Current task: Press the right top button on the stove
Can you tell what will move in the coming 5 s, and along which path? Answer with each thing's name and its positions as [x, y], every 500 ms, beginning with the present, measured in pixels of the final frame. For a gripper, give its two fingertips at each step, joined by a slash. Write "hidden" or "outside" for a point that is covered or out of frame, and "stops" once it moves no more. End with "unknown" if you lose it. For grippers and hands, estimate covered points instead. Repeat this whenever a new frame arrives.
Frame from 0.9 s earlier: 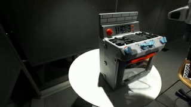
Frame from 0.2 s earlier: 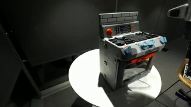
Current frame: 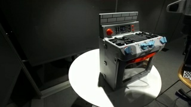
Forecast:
black robot gripper: [185, 69]/[190, 62] [168, 48]/[178, 40] [152, 32]/[163, 26] [149, 32]/[160, 26] [146, 30]/[157, 25] [144, 27]/[156, 23] [141, 24]/[154, 21] [138, 24]/[151, 21] [135, 25]/[149, 23] [133, 27]/[146, 24] [133, 26]/[146, 24]

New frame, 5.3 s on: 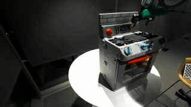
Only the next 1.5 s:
black robot gripper: [133, 26]/[147, 24] [142, 22]/[156, 20] [152, 18]/[165, 16] [160, 15]/[173, 12]

